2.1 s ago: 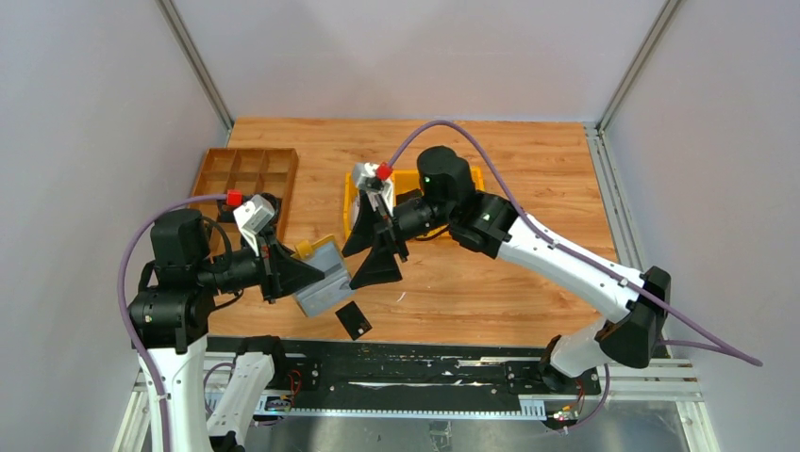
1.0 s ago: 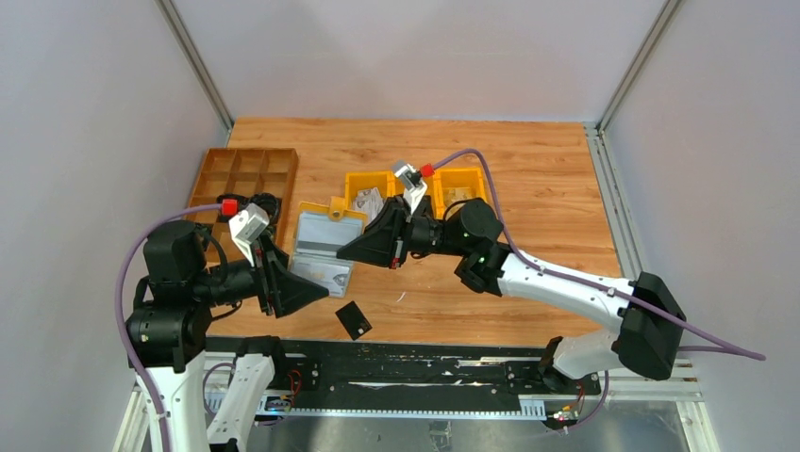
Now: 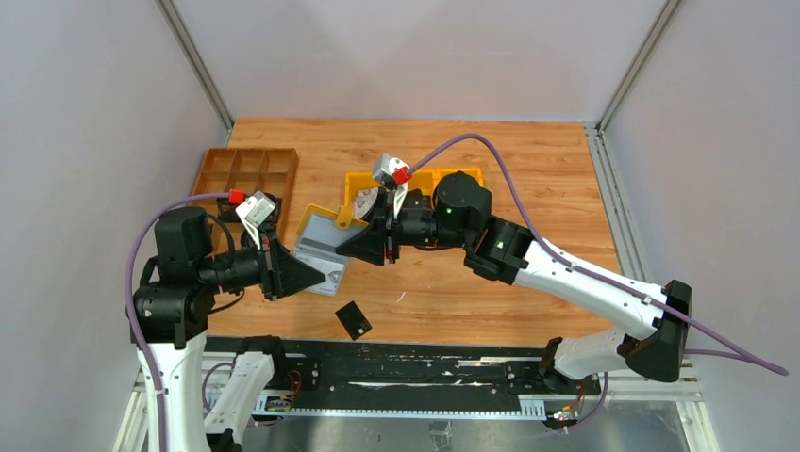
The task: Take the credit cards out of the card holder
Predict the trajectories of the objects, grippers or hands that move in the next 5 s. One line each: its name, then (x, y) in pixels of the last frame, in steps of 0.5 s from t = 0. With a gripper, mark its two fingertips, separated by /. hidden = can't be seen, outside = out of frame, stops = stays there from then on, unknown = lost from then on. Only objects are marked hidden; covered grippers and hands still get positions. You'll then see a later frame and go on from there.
yellow card holder with grey sleeves: (324, 250) (324, 262) (325, 251) (327, 237) (324, 233) (319, 230) (326, 239) (333, 248) (334, 253) (328, 258) (330, 258)
silver credit card: (319, 271) (320, 281) (315, 267) (309, 250) (306, 242) (304, 234) (311, 241) (319, 249) (319, 255) (314, 257) (323, 257)
robot's left gripper: (325, 274)/(326, 275) (327, 284)/(328, 285) (321, 276)/(332, 294) (318, 261)/(326, 273) (320, 242)/(321, 243) (307, 237)/(309, 238) (320, 253)/(321, 255) (325, 257)/(326, 258) (328, 261)/(330, 265) (332, 271)/(333, 279) (332, 272)/(333, 276)
robot's right gripper: (336, 250)/(338, 240) (334, 259)/(334, 252) (335, 251)/(335, 250) (346, 237)/(346, 236) (353, 231)/(354, 228) (369, 206)/(378, 198) (331, 260)/(334, 253) (333, 260)/(334, 255) (332, 264)/(332, 263) (326, 267)/(326, 267) (336, 266)/(336, 266)

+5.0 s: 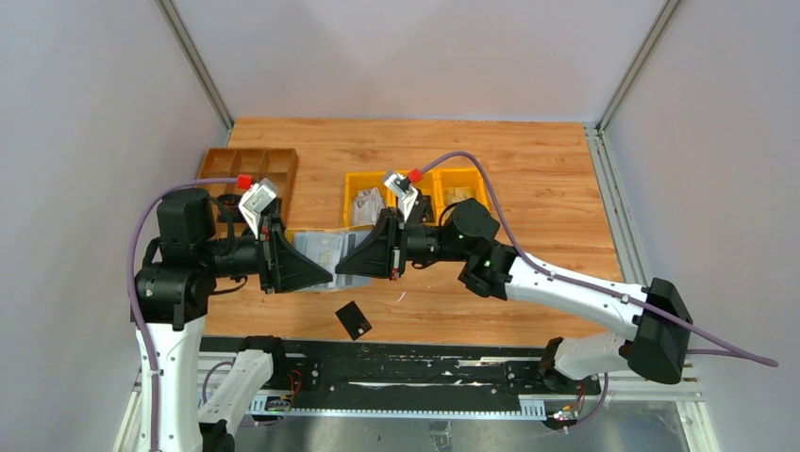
yellow card holder with grey sleeves: (330, 258) (326, 255) (325, 256) (327, 254) (323, 254) (317, 254) (311, 255) (311, 261) (312, 267) stops
silver credit card: (322, 257) (326, 254) (323, 254) (330, 255) (343, 239) (357, 218) (372, 197) (370, 201) (368, 210) stops
robot's left gripper: (332, 273)/(333, 277) (332, 271)/(333, 274) (331, 269)/(331, 272) (331, 267)/(331, 273) (329, 261)/(329, 264) (315, 239)/(317, 241) (304, 256)/(307, 258) (305, 268)/(308, 271) (306, 272)/(309, 275) (309, 269)/(312, 272) (313, 276)/(315, 280)
robot's right gripper: (335, 266)/(335, 266) (338, 267)/(338, 265) (328, 252)/(328, 252) (336, 252)/(336, 252) (348, 258)/(348, 258) (375, 239)/(375, 239) (382, 194)/(382, 194) (370, 197)/(370, 197) (358, 184)/(374, 180) (341, 226)/(344, 205) (335, 273)/(331, 250)

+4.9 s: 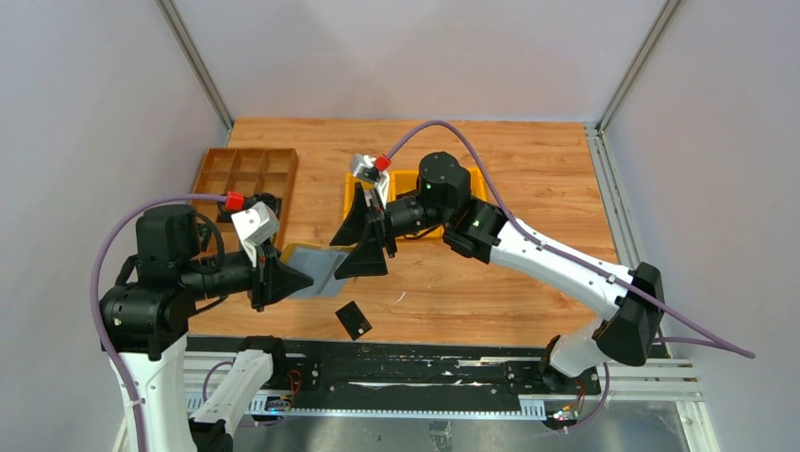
yellow card holder with grey sleeves: (316, 270) (323, 271) (331, 273) (334, 275) (336, 278) (337, 280) (337, 282) (338, 285) stops
robot's left gripper: (313, 275)/(315, 279) (312, 274)/(314, 279) (307, 271)/(317, 292) (308, 274)/(311, 281) (315, 280)/(320, 296) (309, 278)/(319, 306) (315, 284)/(322, 314) (315, 284)/(323, 315) (317, 281)/(326, 310) (321, 280)/(328, 306) (322, 278)/(329, 304)
robot's right gripper: (334, 273)/(329, 247) (334, 267)/(334, 266) (334, 264)/(334, 264) (338, 266)/(338, 266) (340, 271)/(340, 271) (338, 268)/(338, 267) (337, 274)/(337, 273) (336, 278)/(335, 277) stops

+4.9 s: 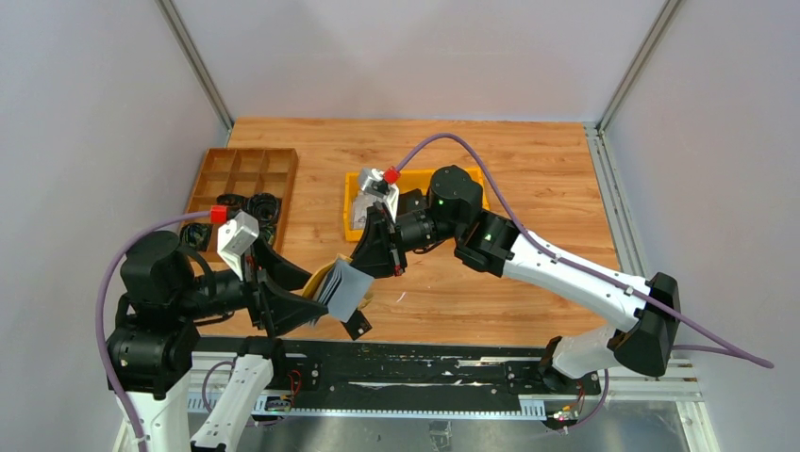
yellow card holder with grey sleeves: (339, 290) (339, 292) (339, 294) (340, 295) (335, 291) (328, 286) (328, 290) (322, 279) (315, 266) (318, 270) (323, 275)
robot's left gripper: (321, 279)/(328, 305) (325, 274)/(330, 300) (325, 275)/(329, 303) (327, 278)/(329, 305) (328, 277)/(329, 306) (311, 263)/(322, 289) (307, 263)/(322, 292) (323, 288)/(324, 292) (309, 268)/(311, 271) (310, 274)/(312, 277) (317, 283)/(319, 286)
robot's right gripper: (340, 280)/(339, 280) (340, 283)/(340, 282) (340, 284)/(340, 283) (342, 286)/(342, 285) (342, 286)/(342, 285) (344, 284)/(343, 283) (346, 289)/(346, 288) (347, 290)/(347, 288) (367, 225)/(373, 196) (339, 264)/(340, 233) (340, 270)/(338, 258)

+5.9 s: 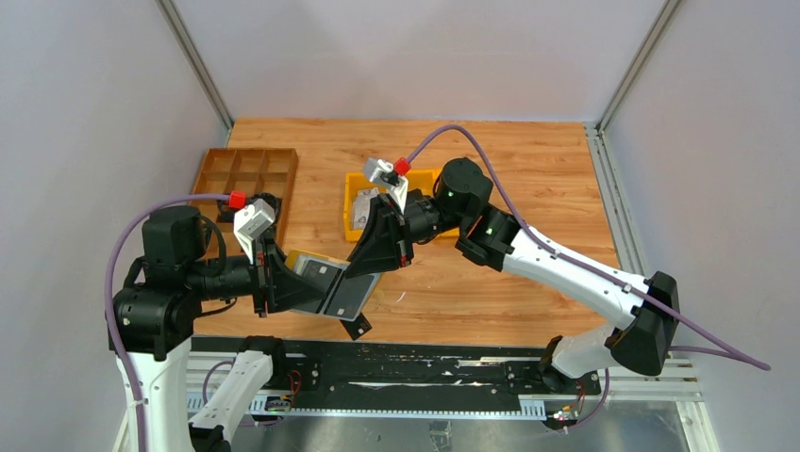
yellow card holder with grey sleeves: (331, 286) (334, 293) (336, 300) (336, 301) (333, 291) (321, 273) (320, 269) (320, 273) (323, 275) stops
black credit card: (315, 285) (317, 293) (320, 302) (321, 304) (319, 295) (313, 276) (316, 273) (314, 276) (317, 277) stops
robot's left gripper: (326, 289)/(326, 291) (327, 287)/(329, 298) (329, 288)/(330, 297) (330, 299)/(331, 308) (329, 296)/(329, 298) (322, 273)/(322, 274) (324, 273)/(325, 273) (326, 275)/(327, 277) stops
robot's right gripper: (344, 275)/(343, 273) (346, 280)/(345, 278) (351, 287)/(350, 285) (350, 284)/(349, 282) (348, 276)/(345, 266) (346, 256)/(344, 242) (337, 280)/(337, 270) (330, 276)/(329, 274) (329, 275)/(329, 275) (342, 275)/(342, 274) (337, 270)/(337, 270)

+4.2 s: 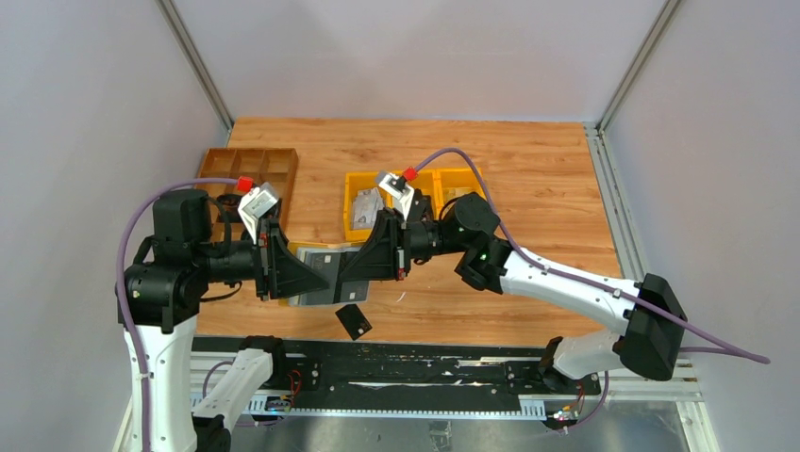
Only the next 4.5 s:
yellow card holder with grey sleeves: (326, 275) (326, 273) (330, 273) (329, 272) (327, 271) (328, 274) (329, 276) (331, 274) (327, 265) (318, 247)
black credit card: (321, 277) (321, 276) (325, 276) (326, 274) (325, 274) (326, 277) (331, 280) (349, 280) (350, 269) (391, 232)
robot's left gripper: (330, 280)/(330, 283) (330, 279)/(330, 280) (330, 278)/(330, 281) (330, 276)/(330, 278) (330, 273)/(330, 275) (329, 274)/(330, 278) (330, 278)/(330, 282) (330, 277)/(330, 279) (329, 269)/(329, 271) (313, 246)/(315, 248)
robot's right gripper: (340, 275)/(340, 275) (342, 274)/(339, 269) (340, 271)/(340, 271) (360, 268)/(360, 268) (347, 276)/(343, 269) (337, 277)/(337, 277) (346, 279)/(346, 279) (353, 281)/(351, 278) (348, 274)/(348, 274) (405, 215)/(405, 215)

